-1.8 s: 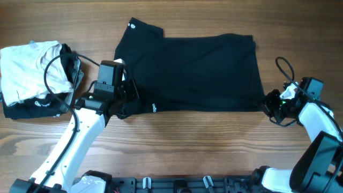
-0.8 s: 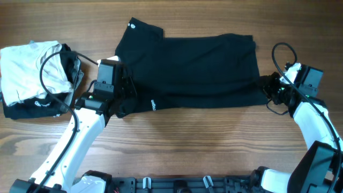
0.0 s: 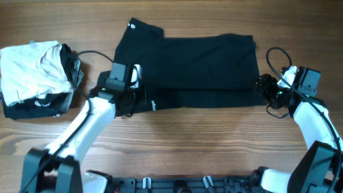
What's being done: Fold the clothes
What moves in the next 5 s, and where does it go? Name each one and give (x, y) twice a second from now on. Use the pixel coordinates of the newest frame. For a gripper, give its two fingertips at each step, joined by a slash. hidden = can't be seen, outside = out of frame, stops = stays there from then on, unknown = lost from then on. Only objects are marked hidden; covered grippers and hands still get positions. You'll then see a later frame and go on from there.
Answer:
black t-shirt: (183, 71) (183, 71) (183, 71) (183, 70) (183, 70) (182, 71) (179, 73) (177, 78) stops
robot's left gripper: (141, 94)/(147, 94) (150, 76)/(151, 76) (151, 90)/(151, 90) (140, 72)/(140, 72) (148, 64)/(149, 64) (128, 111)/(135, 109) (109, 111)/(109, 111) (103, 122)/(112, 119) (135, 91)/(135, 91) (134, 73)/(134, 73) (135, 67)/(135, 67)
robot's right gripper: (251, 81)/(261, 92) (251, 81)/(261, 92) (251, 82)/(262, 93) (251, 81)/(262, 94) (251, 81)/(262, 93) (251, 82)/(262, 94) (248, 99)/(256, 108) (253, 107)/(263, 118) (256, 90)/(266, 101) stops

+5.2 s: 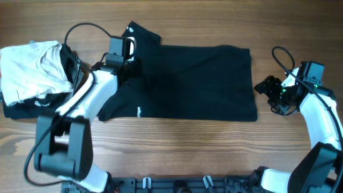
black t-shirt: (177, 80) (177, 80) (181, 84) (185, 88) (172, 96) stops
robot's left gripper: (134, 66)/(137, 66) (106, 108)/(110, 106) (104, 112)/(116, 107) (115, 91)/(115, 91) (99, 123)/(99, 123) (118, 84)/(121, 83) (134, 91)/(136, 91) (132, 88)/(134, 88) (125, 78)/(133, 77) stops
robot's right gripper: (256, 87)/(269, 101) (249, 108)/(255, 115) (268, 117)/(281, 135) (268, 80)/(278, 93) (269, 78)/(278, 92) (242, 65)/(253, 72) (255, 70)/(257, 72) (249, 60)/(260, 66) (242, 66)/(243, 66) (252, 56)/(262, 61) (234, 67)/(239, 69)

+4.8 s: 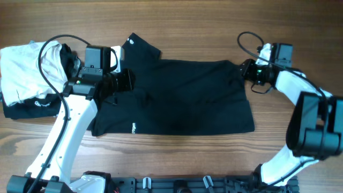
robot's right gripper: (236, 69)/(243, 72) (235, 64)/(238, 66) (236, 64)/(238, 65) (231, 67)/(234, 68) (250, 58)/(250, 58) (226, 75)/(234, 80) (238, 67)/(239, 68) (238, 65)/(243, 68) (237, 67)/(242, 70) (235, 71)/(235, 71) (226, 75)/(233, 79)

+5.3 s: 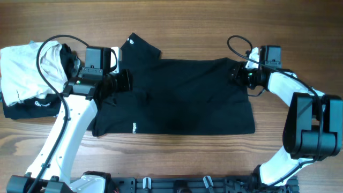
robot's left gripper: (120, 79)/(132, 78) (120, 79)/(132, 78) (108, 50)/(124, 50) (124, 38)/(138, 40) (130, 43)/(130, 43) (122, 44)/(122, 44) (117, 37)/(117, 37) (114, 46)/(114, 46) (110, 59)/(110, 59) (110, 56)/(110, 56) (110, 62)/(110, 62)
robot's right gripper: (228, 75)/(231, 77) (248, 65)/(250, 66) (251, 59)/(259, 65) (249, 62)/(259, 70) (257, 55)/(269, 62) (245, 58)/(256, 64) (236, 59)/(242, 62) (250, 57)/(250, 57) (240, 54)/(249, 59) (234, 56)/(238, 58) (249, 55)/(249, 55)

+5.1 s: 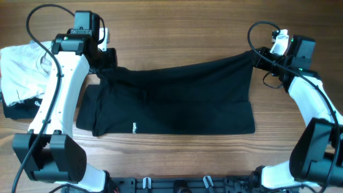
black t-shirt: (169, 99) (168, 108) stops
robot's left gripper: (109, 66)/(109, 66) (109, 83)/(109, 83) (109, 100)/(109, 100) (105, 102)/(112, 102) (119, 96)/(122, 96) (138, 127)/(138, 127) (126, 95)/(126, 95) (136, 121)/(136, 121) (144, 126)/(144, 126) (113, 112)/(114, 112) (105, 106)/(105, 106)
robot's right gripper: (250, 52)/(251, 53) (247, 87)/(247, 88) (252, 106)/(252, 107) (247, 105)/(259, 112) (247, 100)/(259, 107) (247, 99)/(259, 106) (247, 97)/(259, 105) (247, 96)/(260, 103) (248, 95)/(260, 102) stops

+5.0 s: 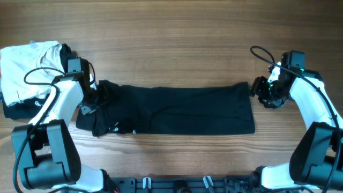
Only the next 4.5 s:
robot's left gripper: (105, 106)/(105, 106) (99, 99)/(104, 97) (116, 106)/(116, 106) (116, 102)/(117, 102) (116, 102)/(117, 102) (116, 102)/(117, 102) (116, 102)/(117, 102) (114, 110)/(121, 107) (102, 95)/(114, 90) (102, 96)/(114, 91)
robot's right gripper: (248, 93)/(260, 100) (248, 93)/(260, 100) (241, 91)/(255, 98) (241, 102)/(248, 106) (242, 99)/(249, 103) (244, 104)/(244, 104) (256, 108)/(264, 113) (254, 106)/(266, 117) (235, 109)/(242, 116) (233, 105)/(242, 115)

